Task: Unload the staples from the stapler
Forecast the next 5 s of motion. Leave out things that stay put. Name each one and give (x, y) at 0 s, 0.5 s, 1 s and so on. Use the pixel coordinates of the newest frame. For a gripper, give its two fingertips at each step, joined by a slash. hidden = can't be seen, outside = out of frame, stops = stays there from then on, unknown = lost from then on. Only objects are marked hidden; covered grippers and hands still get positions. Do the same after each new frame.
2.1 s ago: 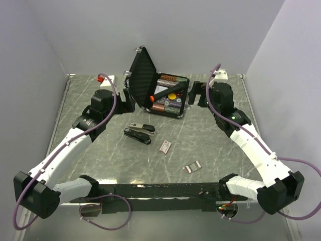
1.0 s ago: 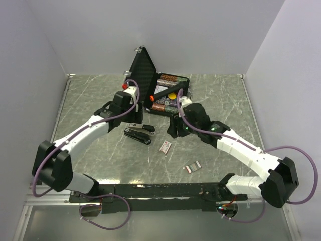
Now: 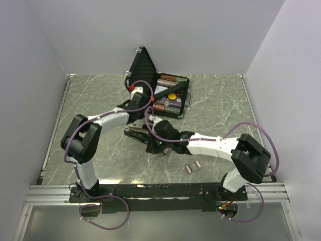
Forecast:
beige and black stapler: (142, 129) (142, 129) (139, 131) (138, 136) stops
black stapler: (137, 136) (137, 136) (136, 138) (136, 143) (137, 148) stops
robot's left gripper: (139, 115)/(139, 115) (138, 120)/(138, 120) (135, 124)/(135, 124) (134, 130)/(134, 130) (132, 137)/(132, 137) (127, 139)/(131, 139) (122, 135)/(130, 134) (120, 129)/(133, 127) (128, 121)/(144, 122) (134, 123)/(147, 125) (137, 123)/(147, 125)
robot's right gripper: (146, 151)/(146, 151) (142, 150)/(142, 150) (145, 148)/(145, 148) (147, 146)/(147, 146) (150, 139)/(150, 139) (154, 136)/(154, 136) (163, 130)/(163, 130) (166, 129)/(166, 129) (169, 132)/(179, 129) (171, 136)/(183, 133) (172, 139)/(183, 135)

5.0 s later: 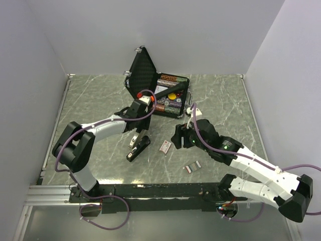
beige and black stapler: (137, 136) (137, 136) (136, 135) (135, 134) (137, 133) (139, 134) (142, 146) (141, 148) stops
robot's left gripper: (137, 123)/(147, 125) (137, 124)/(146, 127) (137, 126)/(143, 128) (136, 126)/(140, 127) (134, 117)/(138, 118) (144, 123)/(146, 127) (147, 136)/(148, 140) (148, 139)/(149, 143) stops
robot's right gripper: (172, 139)/(183, 135) (171, 140)/(182, 136) (170, 141)/(181, 137) (170, 141)/(181, 137) (168, 137)/(180, 132) (167, 137)/(175, 127) (159, 144)/(162, 131) (157, 147)/(158, 136) (154, 143)/(155, 140) (154, 147)/(154, 141) (153, 147)/(153, 141)

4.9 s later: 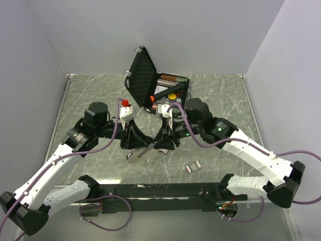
beige and black stapler: (141, 150) (141, 150) (138, 150) (138, 149) (142, 148) (143, 145) (144, 142) (144, 140) stops
robot's left gripper: (148, 141)/(148, 145) (148, 140)/(148, 144) (148, 139)/(148, 143) (153, 135)/(153, 139) (156, 137)/(156, 141) (155, 134)/(156, 138) (154, 127)/(156, 131) (154, 125)/(156, 128) (153, 123)/(155, 125) (152, 118)/(154, 120) (151, 118)/(154, 120)
robot's right gripper: (153, 147)/(153, 141) (153, 146)/(153, 142) (156, 157)/(156, 155) (153, 158)/(153, 156) (157, 152)/(158, 148) (165, 146)/(165, 143) (161, 133)/(161, 133) (158, 129)/(158, 129) (157, 128)/(157, 128) (154, 133)/(154, 133) (153, 136)/(153, 136)

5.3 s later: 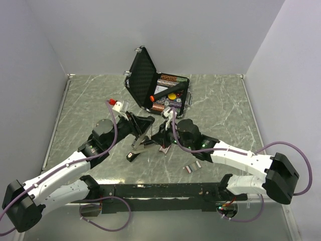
beige and black stapler: (144, 138) (143, 138) (142, 139) (146, 145) (148, 147) (147, 144) (144, 136) (142, 134) (146, 137) (149, 137) (151, 137)
robot's left gripper: (149, 119)/(152, 120) (147, 121)/(150, 122) (145, 114)/(148, 115) (150, 118)/(154, 118) (150, 118)/(154, 118) (149, 116)/(153, 117) (145, 117)/(148, 118) (138, 116)/(142, 116) (146, 121)/(149, 123) (149, 121)/(152, 123) (155, 123)/(157, 126)
robot's right gripper: (151, 138)/(151, 138) (149, 143)/(149, 143) (147, 153)/(147, 153) (145, 157)/(145, 157) (148, 160)/(148, 160) (151, 157)/(151, 157) (155, 145)/(155, 145) (164, 137)/(164, 137) (161, 136)/(161, 136) (153, 135)/(153, 135) (150, 141)/(150, 141)

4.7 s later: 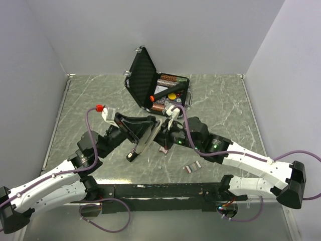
beige and black stapler: (149, 135) (152, 139) (154, 143) (156, 146) (146, 136) (135, 126) (114, 120) (108, 124) (105, 126) stops
robot's left gripper: (150, 119)/(153, 122) (158, 126)/(159, 130) (165, 135)/(164, 141) (168, 137)/(166, 144) (161, 124)/(164, 128) (137, 112)/(142, 113) (105, 106)/(109, 105) (100, 111)/(103, 110) (98, 117)/(103, 115) (97, 116)/(105, 113) (118, 105)/(127, 104)
robot's right gripper: (150, 137)/(150, 137) (152, 142)/(152, 142) (153, 146)/(153, 146) (154, 147)/(154, 147) (158, 143)/(158, 143) (167, 138)/(167, 138) (165, 138)/(165, 138) (164, 139)/(164, 139) (164, 140)/(164, 140) (165, 140)/(165, 140) (167, 142)/(170, 140)

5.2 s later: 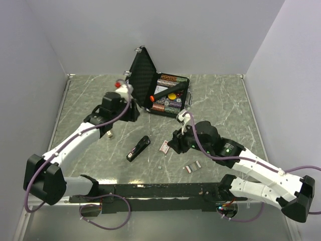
black stapler: (138, 149) (138, 149) (138, 149) (138, 149) (139, 148) (139, 147) (146, 149) (149, 154) (150, 157) stops
robot's left gripper: (130, 112)/(139, 114) (139, 124)/(147, 130) (141, 132)/(148, 138) (142, 136)/(149, 142) (142, 139)/(147, 143) (142, 139)/(145, 141) (150, 137)/(153, 140) (154, 144)/(155, 148) (154, 148)/(154, 153) stops
robot's right gripper: (167, 143)/(172, 139) (167, 145)/(174, 138) (167, 145)/(174, 138) (167, 146)/(174, 139) (167, 146)/(174, 139) (169, 146)/(176, 139) (169, 143)/(175, 134) (166, 150)/(169, 138) (161, 154)/(162, 141) (157, 155)/(158, 145) (156, 152)/(156, 151)

